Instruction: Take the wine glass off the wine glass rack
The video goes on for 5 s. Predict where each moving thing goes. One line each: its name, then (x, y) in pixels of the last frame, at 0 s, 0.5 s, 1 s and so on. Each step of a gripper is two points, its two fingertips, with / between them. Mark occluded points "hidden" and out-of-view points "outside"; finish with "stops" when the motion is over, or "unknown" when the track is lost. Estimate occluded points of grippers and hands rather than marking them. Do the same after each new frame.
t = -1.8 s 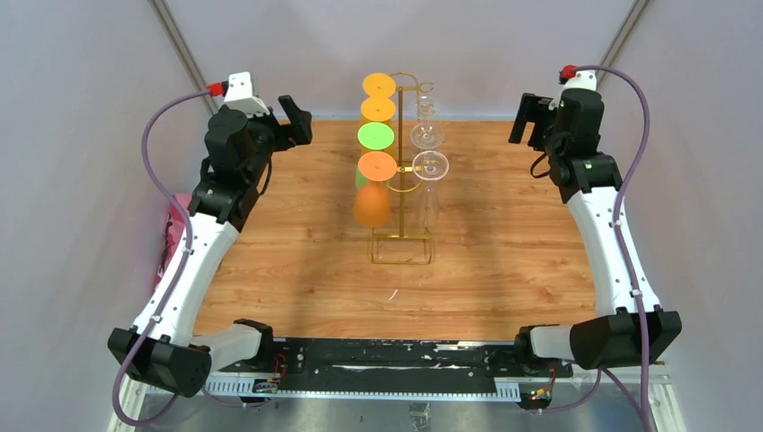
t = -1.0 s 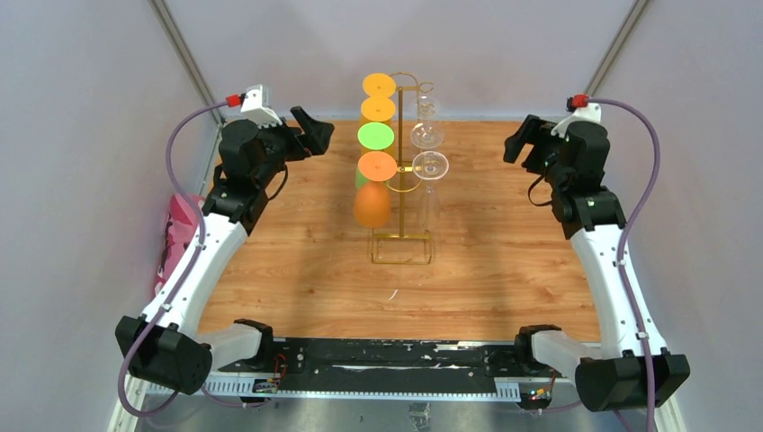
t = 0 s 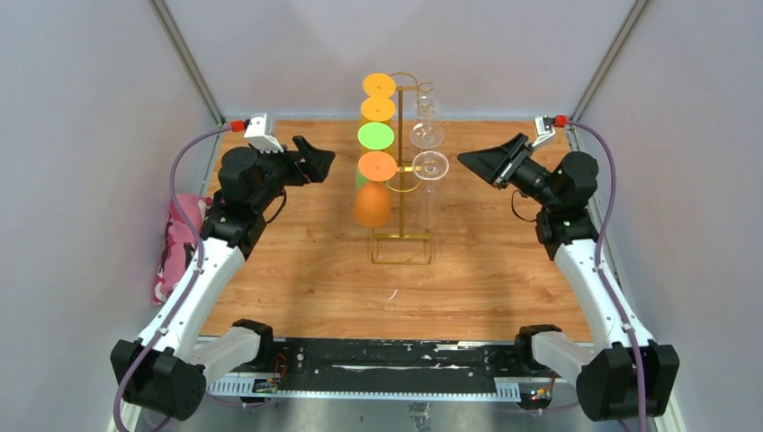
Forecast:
clear champagne flute: (429, 191) (428, 191) (426, 190) (429, 190) (433, 188) (439, 183) (454, 175) (502, 150) (487, 113) (436, 93) (409, 101)
robot's left gripper: (302, 153)/(332, 151) (294, 157)/(326, 154) (293, 157)/(325, 155) (293, 157)/(325, 155) (296, 158)/(327, 156) (296, 160)/(328, 157) (298, 161)/(329, 158) (290, 144)/(323, 142) (324, 101)/(345, 119) (362, 119)/(362, 147) (354, 114)/(347, 140)
robot's right gripper: (459, 155)/(461, 159) (437, 162)/(439, 165) (436, 164)/(437, 164) (439, 162)/(439, 162) (444, 157)/(444, 157) (447, 157)/(447, 157) (461, 159)/(461, 159) (525, 143)/(525, 143) (496, 106)/(496, 106) (472, 97)/(472, 97) (451, 100)/(451, 100)

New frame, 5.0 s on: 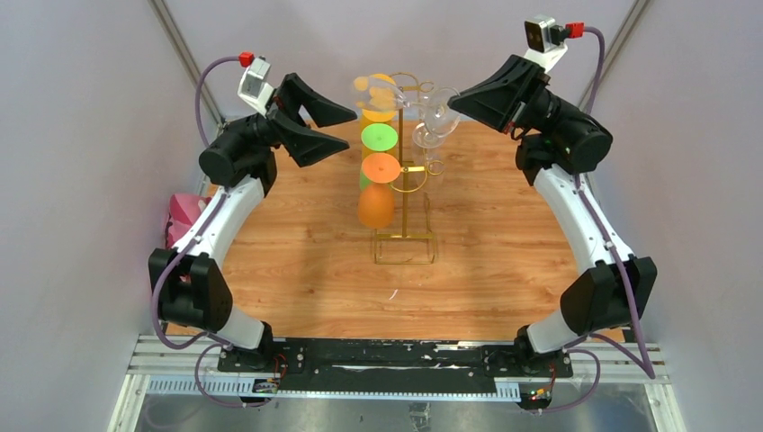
clear champagne flute: (409, 100) (415, 125) (397, 126) (392, 135) (372, 131) (346, 102) (271, 37) (272, 100) (277, 153) (278, 166) (280, 167)
robot's left gripper: (355, 114)/(347, 140) (350, 103)/(343, 125) (348, 101)/(341, 123) (359, 128)/(354, 139) (342, 149)/(341, 153) (327, 134)/(327, 139) (252, 54)/(257, 54) (274, 96)/(278, 94) (272, 136)/(277, 135) (281, 156)/(285, 155) (283, 150)/(287, 150)
robot's right gripper: (450, 99)/(450, 99) (472, 132)/(472, 132) (455, 129)/(455, 129) (444, 130)/(444, 130) (447, 107)/(447, 107) (447, 119)/(425, 107) (478, 118)/(463, 108) (480, 113)/(477, 111) (471, 116)/(472, 121) stops

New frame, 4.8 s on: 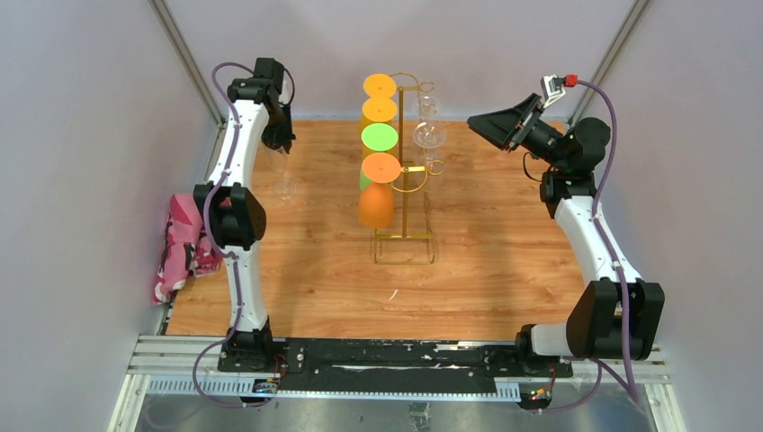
robot's left gripper: (282, 152)/(287, 151) (283, 149)/(287, 149) (270, 147)/(288, 146) (253, 125)/(276, 123) (278, 115)/(292, 114) (345, 152)/(351, 149) (354, 155)/(360, 152) (365, 168)/(370, 166) stops

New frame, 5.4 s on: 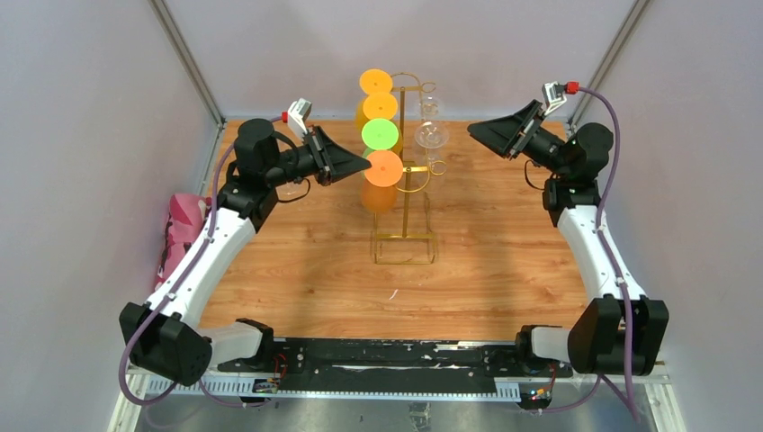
orange wine glass: (381, 181) (385, 190) (377, 188) (356, 179) (327, 159) (332, 130) (409, 117) (422, 130) (426, 135) (433, 137) (457, 120)
robot's left gripper: (370, 164)/(370, 163) (370, 173)/(371, 172) (367, 171)/(367, 170) (343, 164)/(344, 163) (312, 150)/(313, 150) (309, 133)/(309, 133) (382, 123)/(381, 124) (375, 160)/(374, 162) (382, 160)/(381, 162) (380, 150)/(379, 152) (383, 127)/(379, 135)
robot's right gripper: (470, 125)/(472, 131) (469, 121)/(468, 131) (469, 121)/(468, 130) (469, 122)/(468, 132) (469, 128)/(470, 136) (472, 129)/(476, 131) (476, 113)/(481, 100) (477, 107)/(471, 93) (472, 132)/(462, 103) (446, 135)/(446, 134) (449, 136)/(449, 136)

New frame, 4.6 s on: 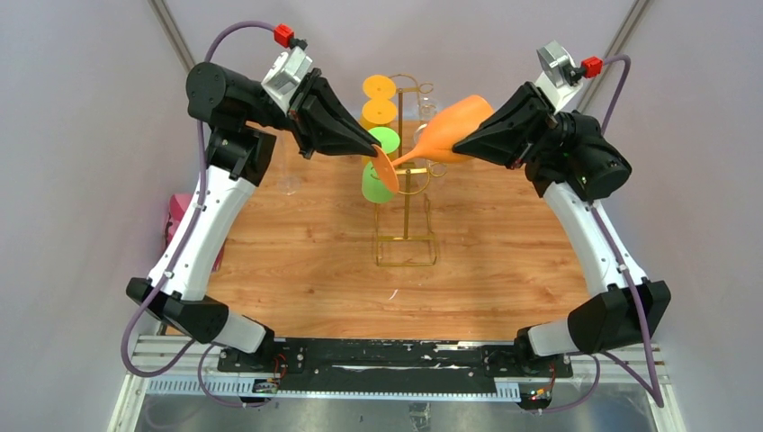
orange wine glass: (444, 137) (462, 114) (481, 90) (519, 96) (546, 128) (552, 159) (554, 172) (554, 174) (552, 164) (549, 156) (547, 152)
robot's left gripper: (380, 146)/(379, 148) (384, 115)/(374, 137) (350, 85)/(350, 86) (345, 67)/(345, 67) (347, 104)/(347, 104) (348, 128)/(348, 128) (347, 127)/(347, 127) (348, 125)/(349, 125) (354, 128)/(355, 128) (354, 130)/(354, 130) (349, 138)/(349, 138)
robot's right gripper: (452, 142)/(452, 142) (449, 135)/(449, 135) (466, 122)/(466, 122) (519, 47)/(519, 47) (536, 124)/(536, 124) (552, 150)/(552, 150) (546, 164)/(546, 164) (541, 168)/(551, 167) (544, 158)/(559, 157) (539, 157)/(555, 156) (540, 141)/(560, 140)

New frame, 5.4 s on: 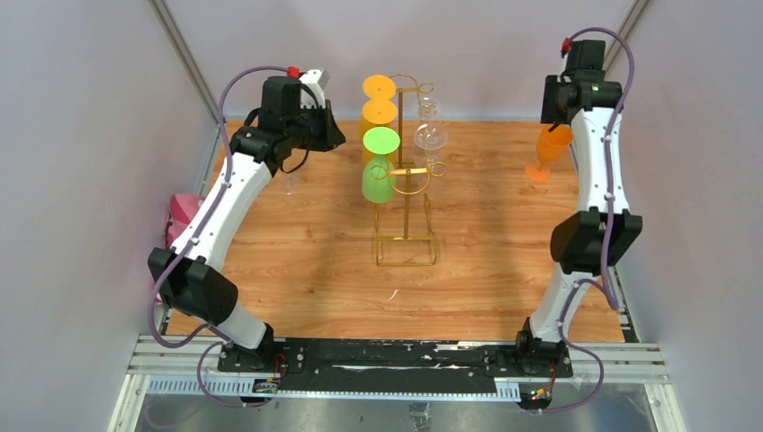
clear wine glass: (429, 155) (429, 155) (428, 155) (427, 155) (427, 154) (430, 154) (436, 156) (442, 155) (450, 151) (442, 148) (440, 148)
robot's right gripper: (549, 120)/(566, 121) (502, 85)/(509, 86) (474, 101)/(474, 102) (444, 126)/(445, 129) (438, 131)/(439, 132) (439, 132)/(439, 132) (443, 131)/(443, 131) (444, 129)/(444, 129) (462, 127)/(462, 127) stops

